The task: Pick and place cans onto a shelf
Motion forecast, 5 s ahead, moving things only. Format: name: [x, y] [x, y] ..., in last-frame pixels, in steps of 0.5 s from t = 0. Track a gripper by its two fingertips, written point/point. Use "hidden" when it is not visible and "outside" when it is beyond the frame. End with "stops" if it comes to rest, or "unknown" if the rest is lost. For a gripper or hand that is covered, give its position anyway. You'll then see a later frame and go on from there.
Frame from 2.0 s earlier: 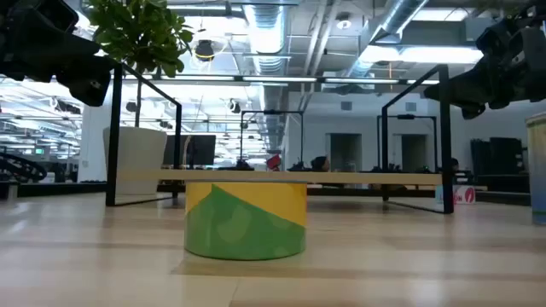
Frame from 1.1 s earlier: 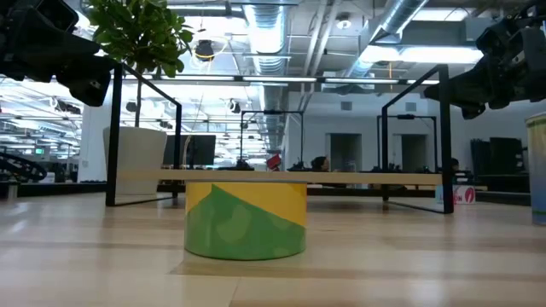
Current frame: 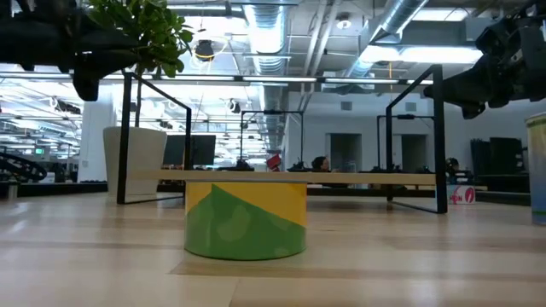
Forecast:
peaches can: [539, 169] [539, 169] [539, 169] [539, 169] [539, 169] [539, 169] [539, 169] [539, 169] [539, 169] [540, 169] [533, 140]
robot's left gripper: [140, 57]/[138, 44] [129, 30]/[131, 19] [115, 93]/[117, 84] [124, 121]/[129, 115] [135, 121]/[139, 112] [134, 118]/[136, 109] [109, 118]/[113, 112] [30, 111]/[32, 99] outside outside outside
robot's right gripper: [425, 89]/[423, 92] [431, 45]/[428, 54] outside outside outside outside outside outside outside outside outside

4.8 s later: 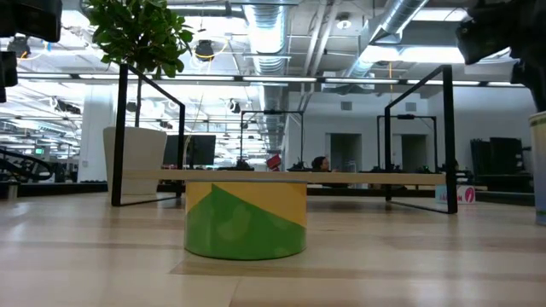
peaches can: [542, 169] [519, 96] [332, 19] [315, 58] [297, 97] [280, 136] [280, 136] [274, 136] [260, 137] [243, 138] [223, 139]
robot's left gripper: outside [0, 99]/outside [17, 98]/[12, 83] [33, 96]/[30, 82] [38, 96]/[35, 82] [38, 96]/[35, 82] [38, 96]/[35, 82] [48, 94]/[45, 81] stops
robot's right gripper: outside [538, 56]/[538, 57] outside [271, 82]/[271, 82] [283, 107]/[283, 107] [284, 106]/[288, 109] [314, 111]/[317, 112] [295, 118]/[298, 120] [290, 123]/[293, 125] [265, 117]/[269, 120] [252, 129]/[256, 131]

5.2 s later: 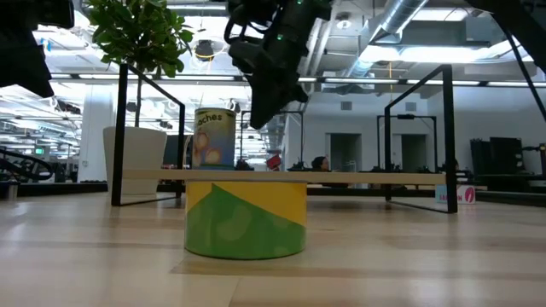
peaches can: [214, 139] [212, 139] [205, 138] [194, 138] stops
robot's left gripper: [49, 94]/[46, 81] [52, 93]/[49, 80] [54, 93]/[51, 80] [54, 93]/[51, 80] [54, 93]/[51, 80] [54, 93]/[51, 81] [55, 92]/[51, 78] [55, 90]/[51, 77] [57, 90]/[53, 77] [49, 93]/[44, 79] outside
robot's right gripper: [249, 125]/[254, 127] [236, 118]/[240, 121] [227, 113]/[232, 116] [219, 120]/[223, 123] [205, 107]/[209, 112] [188, 92]/[192, 97] [167, 109]/[171, 114] [179, 116]/[183, 120] [188, 122]/[193, 126] [207, 133]/[211, 136] [276, 28]/[279, 36]

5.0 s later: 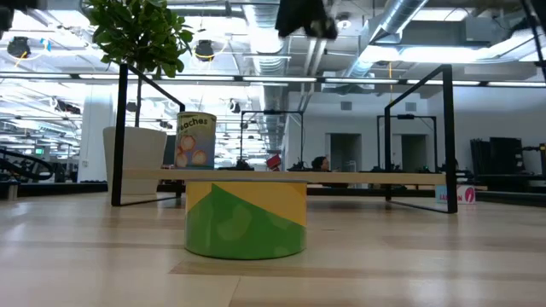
carrots can: hidden hidden hidden hidden hidden [175, 69] [174, 111] [176, 122] [179, 125] [180, 125] [180, 130]
robot's left gripper: outside outside outside outside outside [180, 47]/[180, 47] [186, 87]/[186, 87] [188, 91]/[188, 91] [188, 94]/[188, 94] [189, 94]/[188, 94] [195, 99]/[192, 98]
robot's right gripper: [276, 28]/[279, 36] [326, 5]/[331, 11] [328, 7]/[332, 13] [338, 15]/[341, 20] [359, 20]/[362, 24] outside outside outside outside outside outside

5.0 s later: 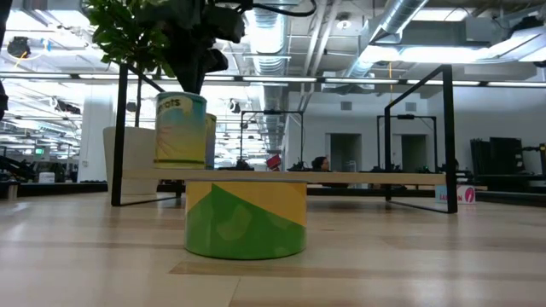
green dotted can: hidden hidden hidden hidden hidden [102, 5] [244, 30] [299, 114] [310, 147] [319, 153] [319, 154]
robot's left gripper: [195, 99]/[192, 98] [148, 21]/[145, 15] outside outside outside [5, 16]/[5, 15] [246, 20]/[246, 20] [291, 115]/[291, 115] [297, 133]/[298, 132] [294, 123]/[296, 120] [257, 26]/[255, 17]

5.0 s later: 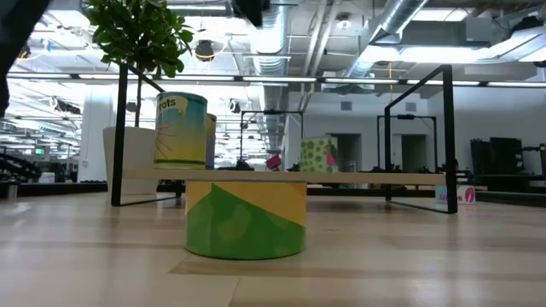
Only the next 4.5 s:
robot's left gripper: [257, 26]/[255, 17] [152, 15]/[148, 7] [132, 50]/[129, 41] [131, 47]/[127, 38] [131, 45]/[126, 36] [137, 42]/[134, 33] stops
robot's right gripper: outside outside [432, 56]/[437, 56] [457, 121]/[464, 121] [470, 137]/[470, 136] [463, 168]/[464, 169] [460, 168]/[465, 169] [463, 182]/[473, 183] [458, 186]/[478, 188] [465, 193]/[472, 194]

